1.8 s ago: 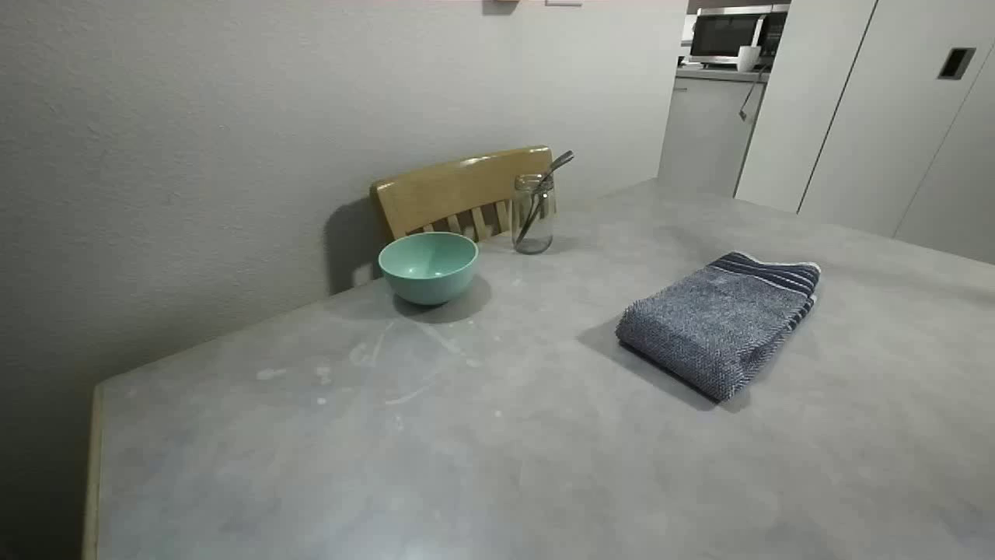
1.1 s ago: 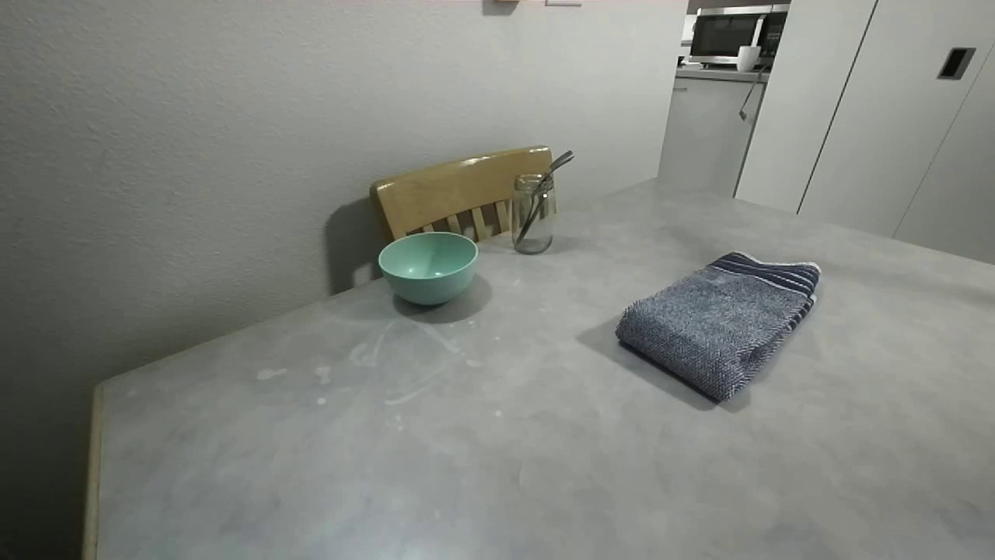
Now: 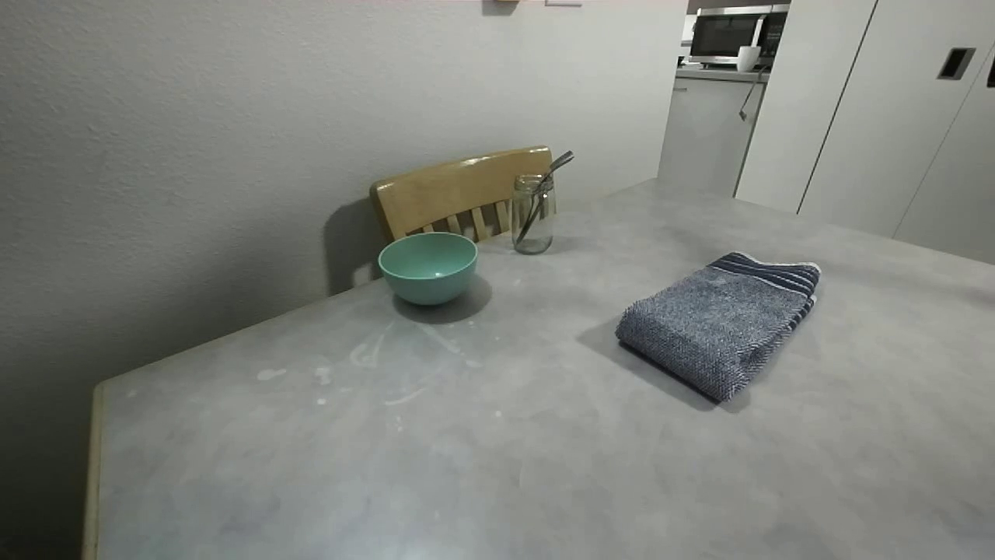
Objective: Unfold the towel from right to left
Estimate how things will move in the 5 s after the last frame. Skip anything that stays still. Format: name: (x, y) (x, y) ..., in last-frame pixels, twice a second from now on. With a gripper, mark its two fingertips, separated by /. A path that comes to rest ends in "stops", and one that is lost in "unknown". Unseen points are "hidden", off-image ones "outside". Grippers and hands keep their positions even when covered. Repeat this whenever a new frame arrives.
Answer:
gripper: outside (974, 118)/(973, 117) (940, 163)/(930, 162) (935, 167)/(924, 165) (917, 212)/(896, 209) (906, 219)/(887, 216) (900, 234)/(879, 231) (890, 246)/(865, 241) (886, 246)/(861, 240) (849, 247)/(819, 242) (839, 263)/(811, 257)

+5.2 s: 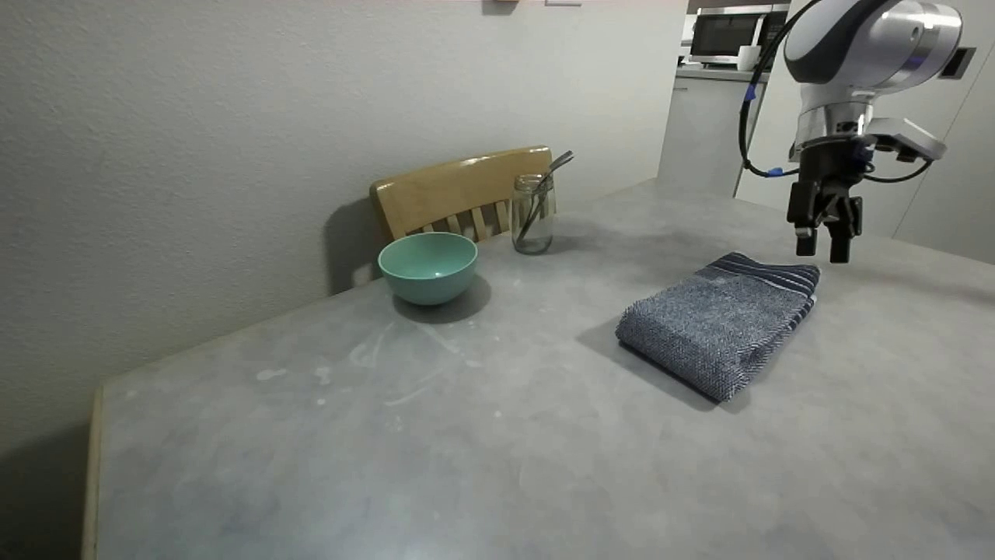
gripper: (838, 263)/(809, 257) (823, 268)/(793, 265) (821, 270)/(791, 267) (820, 270)/(790, 267) (809, 276)/(779, 275) (805, 276)/(778, 274) (799, 277)/(784, 276) (788, 281)/(786, 280) (781, 274)/(780, 273) (767, 259)/(766, 259) (753, 238)/(752, 238)

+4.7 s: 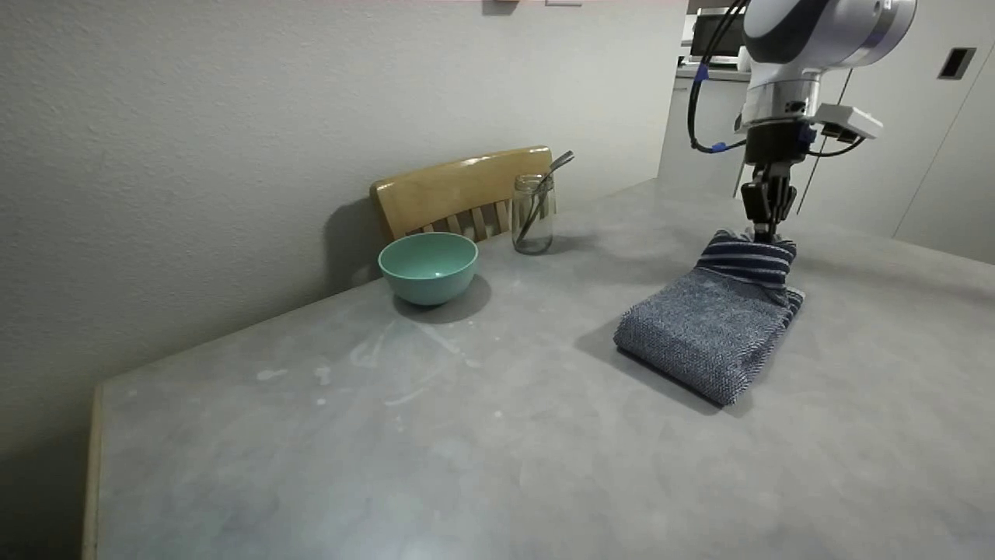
blue striped towel: (714, 320) (714, 318) (712, 323) (710, 331) (703, 330) (691, 334) (677, 345) (639, 382) (612, 413) (602, 428) (602, 428)
gripper: (764, 249)/(763, 249) (745, 235)/(744, 235) (721, 254)/(721, 255) (680, 289)/(680, 291) (631, 320)/(631, 322) (578, 330)/(577, 331) (557, 371)/(556, 373) (516, 412)/(515, 415) (470, 397)/(463, 408) (506, 333)/(483, 362) (641, 238)/(634, 252)

